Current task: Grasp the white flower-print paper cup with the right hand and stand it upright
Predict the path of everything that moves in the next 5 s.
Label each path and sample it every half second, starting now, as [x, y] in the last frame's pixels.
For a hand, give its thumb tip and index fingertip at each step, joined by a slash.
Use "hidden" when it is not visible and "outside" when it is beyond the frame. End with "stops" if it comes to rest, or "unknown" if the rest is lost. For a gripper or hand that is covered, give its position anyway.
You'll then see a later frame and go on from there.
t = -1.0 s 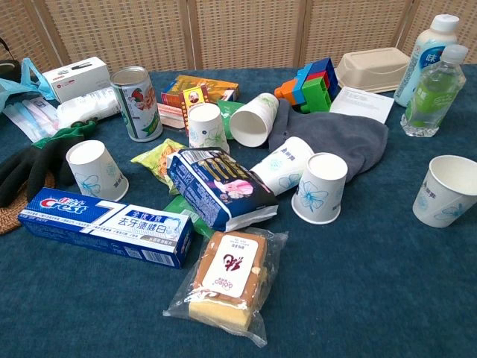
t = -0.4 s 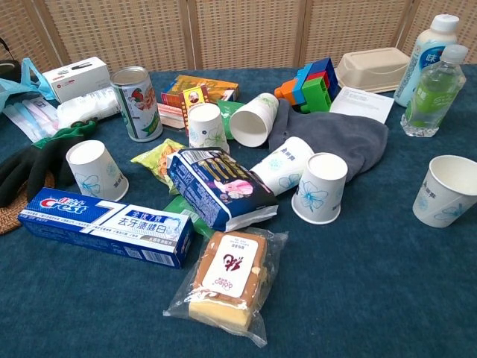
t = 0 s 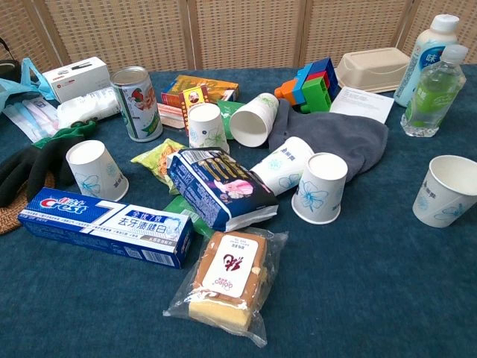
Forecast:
white flower-print paper cup: [446, 191] [446, 191] [446, 191] [446, 191] [446, 185] [444, 181] [436, 163] [435, 169] [446, 181] [451, 185] [452, 185]
right robot hand: outside [476, 188]/[438, 122] [473, 204]/[425, 138] [461, 204]/[416, 142] [458, 199]/[418, 154] [456, 187]/[421, 154] [451, 165]/[419, 134] [451, 169]/[421, 142] [460, 175]/[433, 135] [474, 170]/[453, 119] [476, 184]/[442, 127]

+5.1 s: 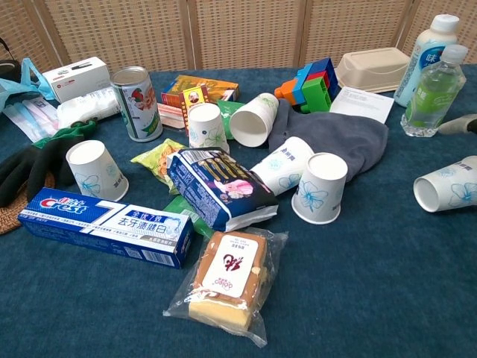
white flower-print paper cup: [452, 185] [452, 185] [452, 185] [452, 183] [451, 178] [443, 166] [427, 165] [426, 180] [436, 180] [441, 183] [441, 184]
right robot hand: [476, 188]/[438, 130] [476, 203]/[427, 143] [474, 207]/[423, 154] [463, 203]/[420, 149] [453, 192]/[422, 136] [442, 173]/[418, 123] [432, 162]/[407, 127] [434, 177]/[404, 144] [452, 165]/[417, 132] outside outside

